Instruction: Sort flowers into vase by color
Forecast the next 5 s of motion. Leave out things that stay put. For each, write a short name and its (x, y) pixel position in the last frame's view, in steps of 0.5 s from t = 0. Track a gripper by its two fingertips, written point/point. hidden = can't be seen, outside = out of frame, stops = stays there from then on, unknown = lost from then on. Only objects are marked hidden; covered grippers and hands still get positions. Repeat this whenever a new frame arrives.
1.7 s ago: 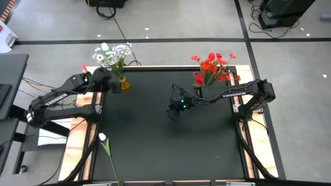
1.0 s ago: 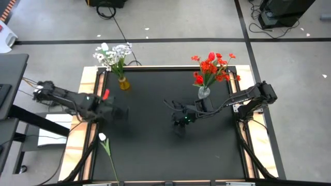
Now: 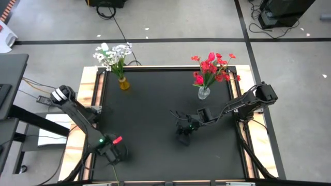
white tulip with green stem: (109, 156) (109, 156) (109, 156) (110, 156) (111, 157) (113, 157) (115, 158) (116, 158) (125, 155) (132, 129) (121, 93)
left gripper: (118, 158)/(110, 163) (118, 160)/(109, 165) (117, 161)/(109, 165) (116, 163)/(112, 165) (117, 164)/(115, 165) (117, 164)/(115, 165) (118, 165)/(116, 166) (118, 165)/(116, 166) (125, 162)/(123, 163) (132, 135)/(130, 136) (121, 96)/(121, 97)
right gripper: (177, 138)/(188, 145) (170, 138)/(186, 146) (168, 138)/(186, 146) (169, 142)/(188, 149) (168, 137)/(186, 144) (168, 137)/(186, 143) (168, 137)/(186, 141) (168, 136)/(185, 139) (168, 135)/(184, 137) (168, 137)/(183, 138) (164, 125)/(174, 127)

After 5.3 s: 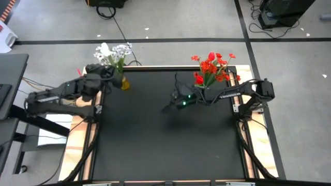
white tulip with green stem: (110, 73) (114, 65) (114, 59) (115, 60) (116, 64) (117, 67) (118, 69) stops
left gripper: (110, 74)/(112, 75) (113, 64)/(114, 65) (113, 58)/(115, 60) (114, 59)/(116, 61) (114, 62)/(117, 64) (115, 65)/(118, 68) (114, 62)/(119, 66) (111, 57)/(117, 61) (119, 59)/(122, 62) (139, 70)/(140, 73) (154, 88)/(154, 92)
right gripper: (161, 112)/(165, 114) (160, 98)/(161, 100) (159, 96)/(160, 98) (159, 94)/(159, 96) (159, 94)/(160, 95) (159, 93)/(160, 95) (159, 93)/(159, 95) (163, 89)/(163, 91) (178, 80)/(179, 82) (200, 80)/(200, 82) (218, 86)/(218, 87)

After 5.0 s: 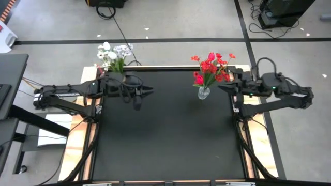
left gripper: (154, 88)/(154, 92) (143, 95)/(143, 97) (137, 97)/(137, 99) (132, 96)/(132, 98) (127, 98)/(127, 99) (125, 99)/(125, 100) (129, 101)/(129, 102) (130, 105)/(130, 106) stops
right gripper: (218, 86)/(218, 87) (213, 94)/(213, 95) (211, 97)/(211, 98) (212, 96)/(212, 97) (209, 99)/(209, 100) (207, 103)/(207, 104) (207, 105)/(207, 106) stops

